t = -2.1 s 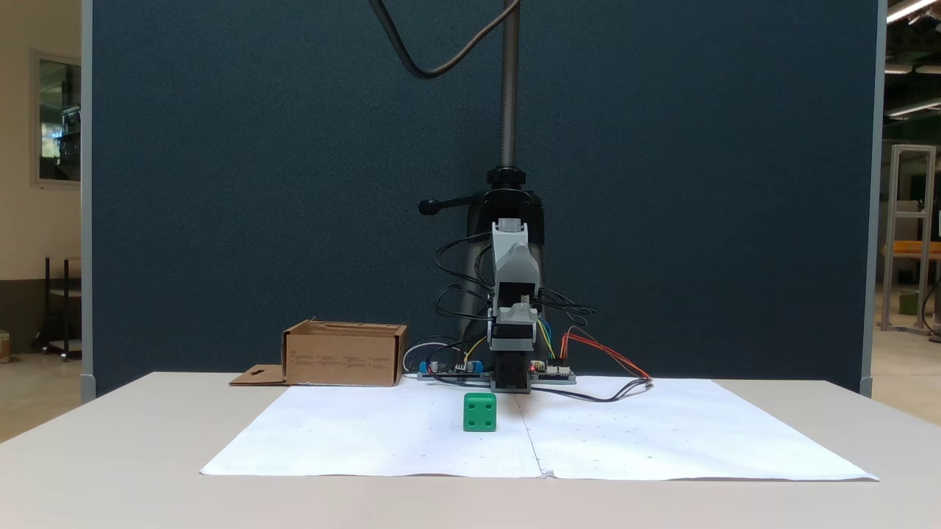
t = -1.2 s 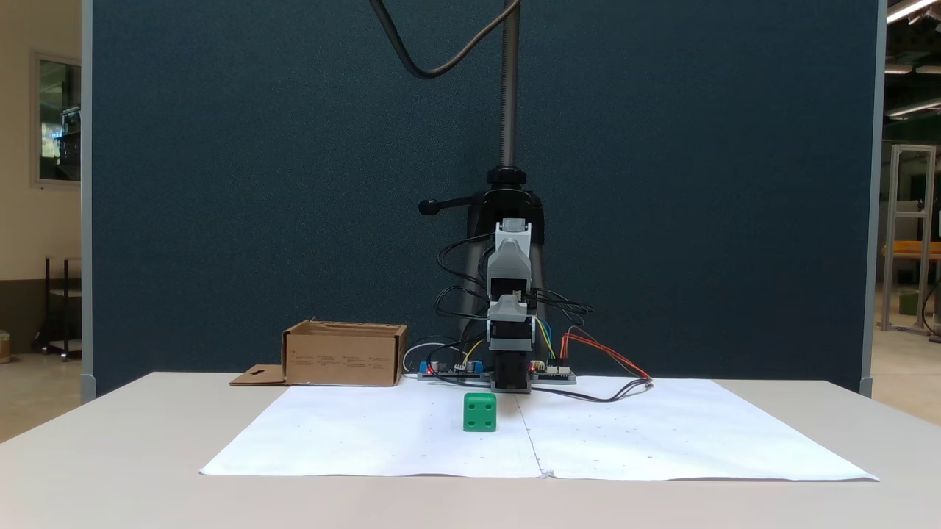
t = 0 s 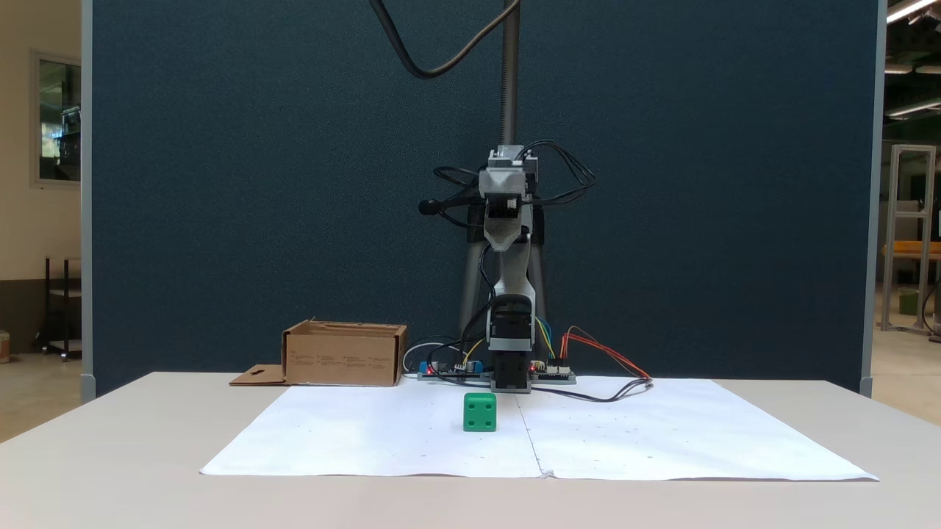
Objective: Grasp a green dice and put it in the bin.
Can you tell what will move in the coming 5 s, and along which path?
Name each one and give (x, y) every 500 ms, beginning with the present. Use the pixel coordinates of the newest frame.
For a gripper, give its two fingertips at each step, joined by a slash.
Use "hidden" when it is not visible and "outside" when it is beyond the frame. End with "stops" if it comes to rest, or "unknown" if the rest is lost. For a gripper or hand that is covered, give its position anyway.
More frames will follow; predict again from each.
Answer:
gray robot gripper: (500, 194)/(501, 248) (498, 292)/(501, 306) (496, 314)/(500, 317) (483, 328)/(490, 326) (477, 345)/(485, 340) (474, 355)/(483, 349) (476, 361)/(484, 354) (477, 370)/(485, 363) (477, 387)/(484, 379) (477, 408)/(483, 399) (475, 418)/(483, 409)

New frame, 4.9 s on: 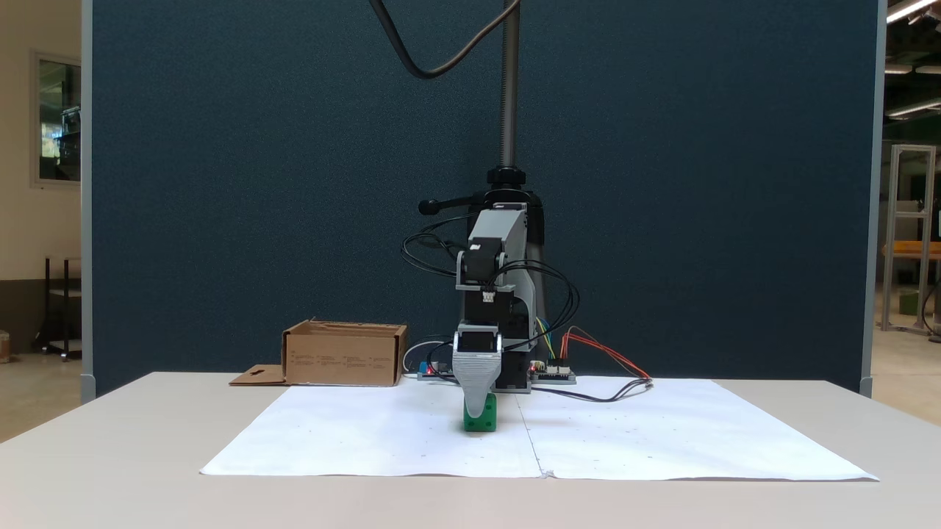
green dice: (479, 411) (480, 409) (481, 406) (428, 354) (363, 289) (350, 276) (337, 344) hidden hidden hidden hidden
gray robot gripper: (475, 417)/(482, 408) (476, 420)/(484, 409) (478, 423)/(485, 410) (416, 368)/(437, 363) (338, 300)/(376, 304) (328, 282)/(365, 289) (313, 298)/(360, 309) (307, 262)/(353, 284) (435, 228)/(453, 264) (511, 238)/(512, 281) (508, 314)/(511, 352)

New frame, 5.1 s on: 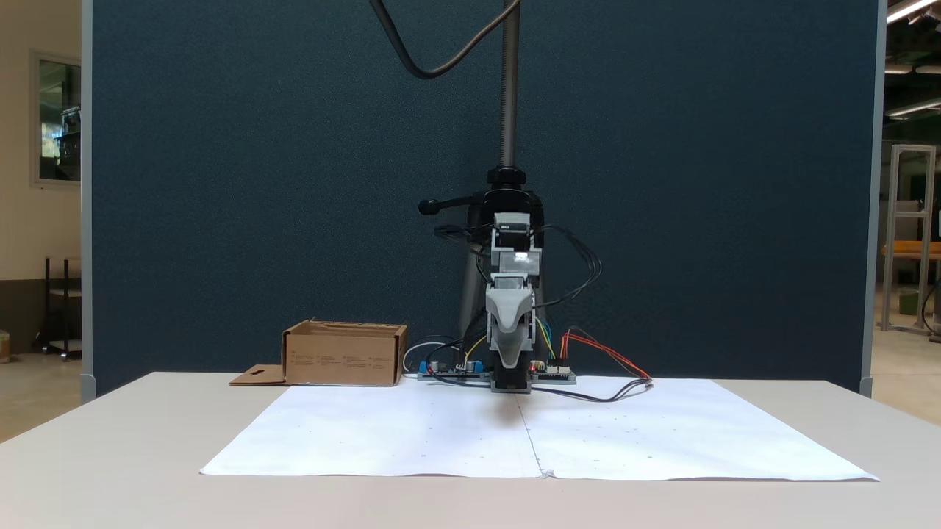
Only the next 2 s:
gray robot gripper: (507, 329)/(510, 366) (508, 333)/(511, 385) (515, 341)/(513, 391) (522, 309)/(517, 335) (522, 260)/(520, 264)

